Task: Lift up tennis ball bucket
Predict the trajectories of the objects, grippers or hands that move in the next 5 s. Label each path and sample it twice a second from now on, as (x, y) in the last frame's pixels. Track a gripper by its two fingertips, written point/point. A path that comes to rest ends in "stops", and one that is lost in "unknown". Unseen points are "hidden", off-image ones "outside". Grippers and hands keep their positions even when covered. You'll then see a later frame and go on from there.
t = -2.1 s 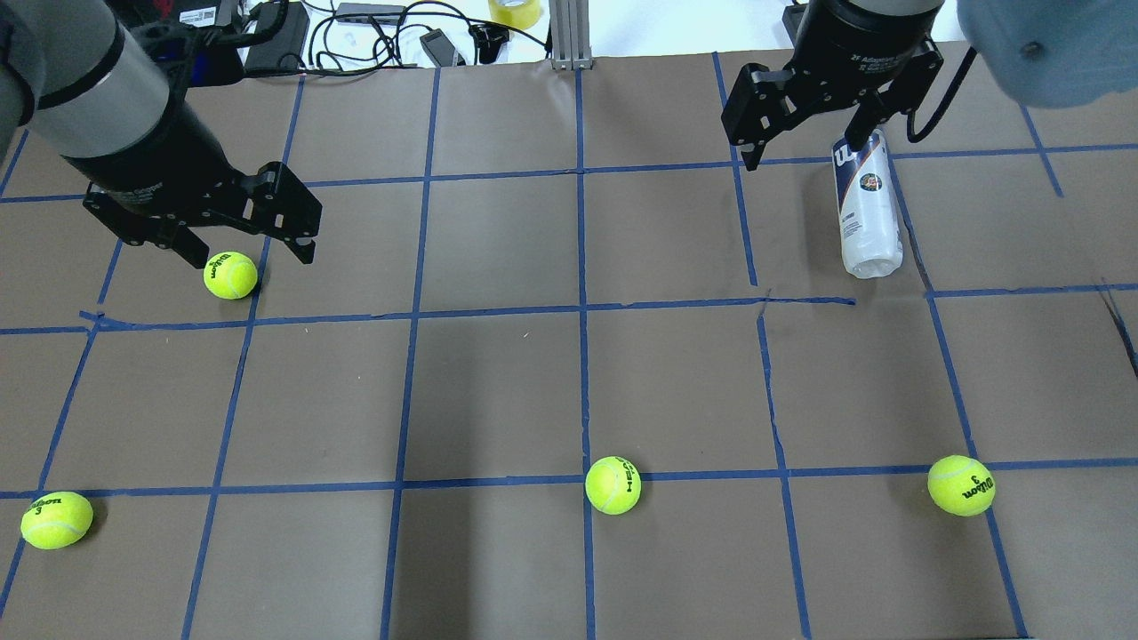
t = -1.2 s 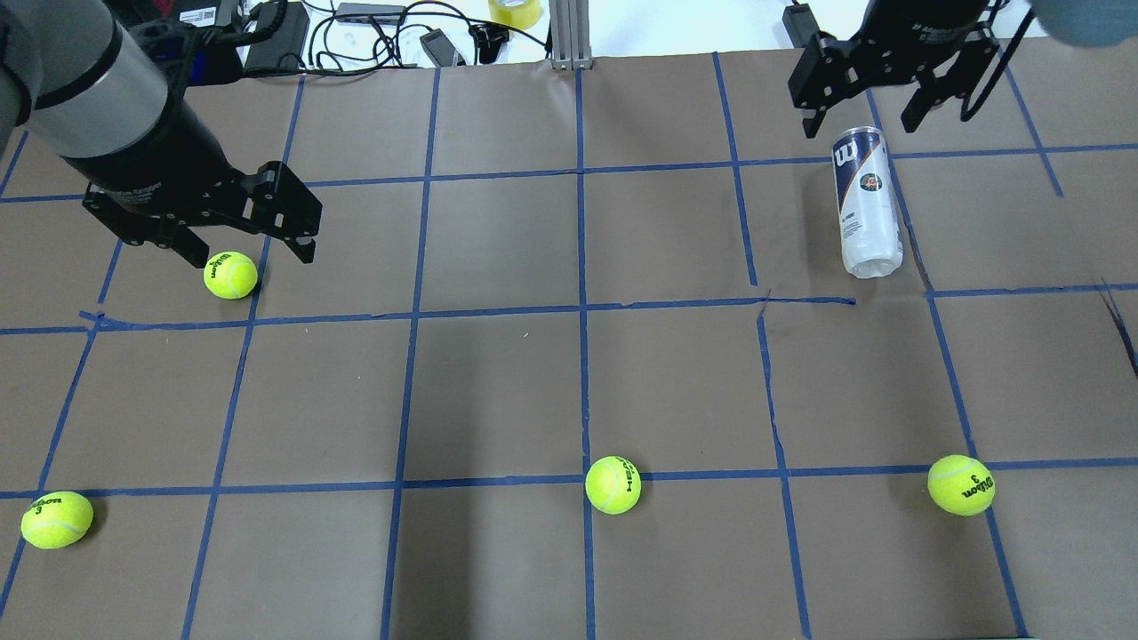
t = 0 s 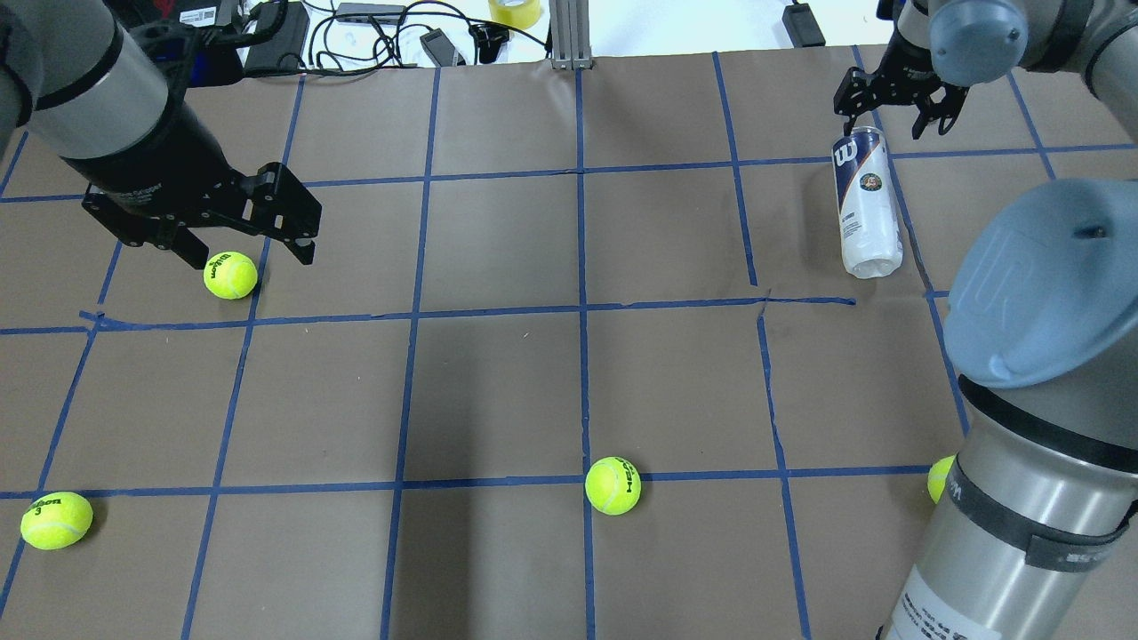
white and blue tennis ball can: (866, 203) (861, 203) (861, 203) (861, 203) (827, 208) (791, 214) (723, 229) (621, 253) (583, 243) (565, 257) (556, 269)
robot's left gripper: (208, 260)/(306, 255) (208, 260)/(306, 256) (207, 259)/(305, 255) (206, 260)/(304, 256) (207, 260)/(304, 256) (201, 257)/(298, 252) (160, 252)/(258, 243) (148, 254)/(245, 243) (114, 263)/(210, 248) (85, 273)/(179, 257) (87, 280)/(179, 264)
robot's right gripper: (847, 143)/(908, 146) (840, 150)/(899, 155) (839, 144)/(897, 153) (837, 149)/(895, 159) (840, 146)/(889, 153) (787, 137)/(839, 135) (651, 195)/(698, 179) (539, 233)/(572, 195) (504, 264)/(510, 217) (494, 291)/(495, 245) (486, 291)/(488, 235)

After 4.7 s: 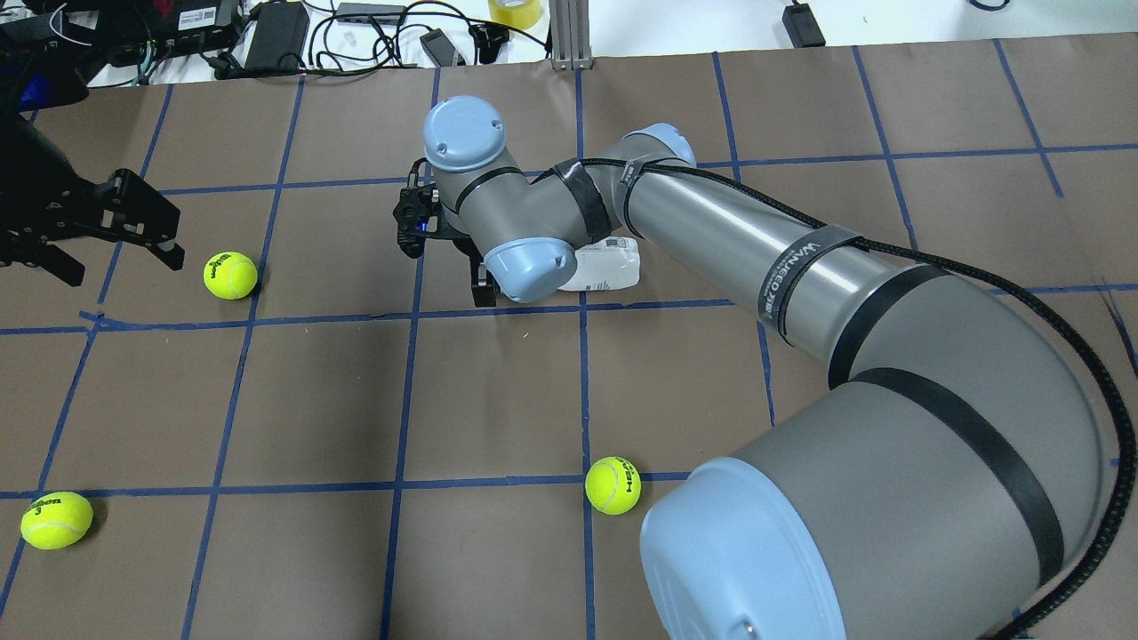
white and blue tennis ball can: (558, 267) (555, 271) (555, 272) (555, 272) (555, 272) (555, 272) (555, 272) (547, 256) (534, 232) (518, 207) (480, 189)
robot's left gripper: (84, 277)/(177, 261) (92, 278)/(184, 262) (151, 251)/(236, 233) (298, 232)/(362, 203) (399, 256)/(449, 226) (444, 271)/(489, 244) (474, 278)/(515, 250) (496, 278)/(531, 255) (514, 236)/(524, 227) (490, 153)/(493, 150) (431, 131)/(435, 130)
robot's right gripper: (490, 297)/(490, 247) (489, 275)/(494, 218) (573, 218)/(591, 158) (714, 153)/(756, 90) (752, 119)/(833, 74) (780, 134)/(888, 122) (792, 148)/(899, 142) (793, 159)/(900, 154) (797, 171)/(905, 167) stops

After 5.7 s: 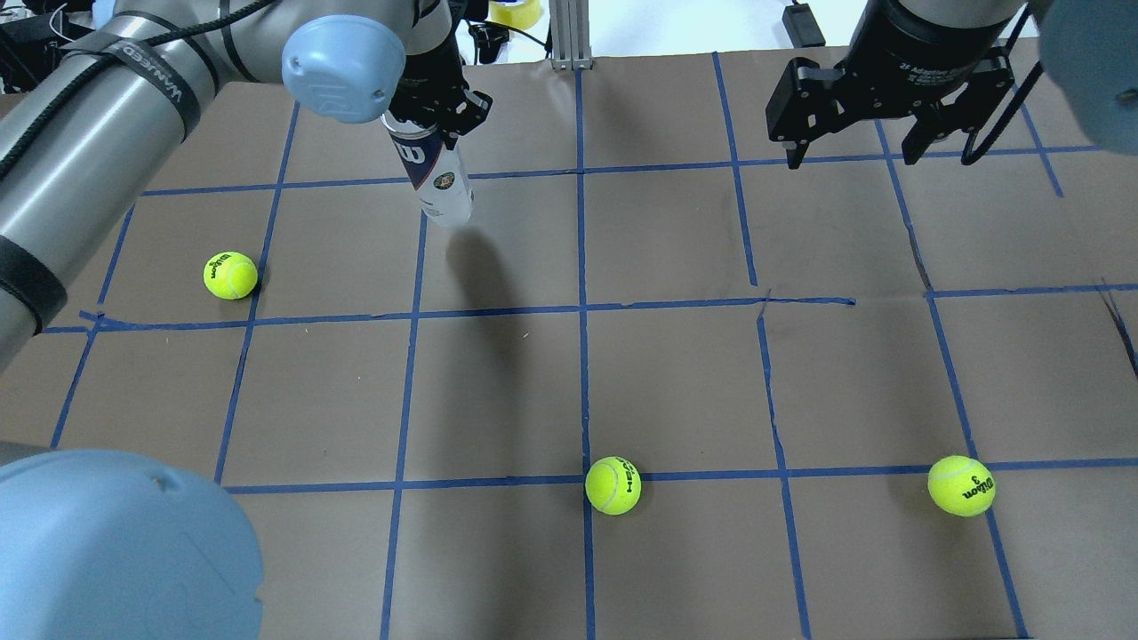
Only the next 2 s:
white and blue tennis ball can: (429, 164) (449, 177) (462, 186) stops
robot's left gripper: (453, 145)/(457, 146) (474, 163)/(478, 164) (476, 169)/(502, 175) (447, 146)/(514, 162) (391, 111)/(470, 125)

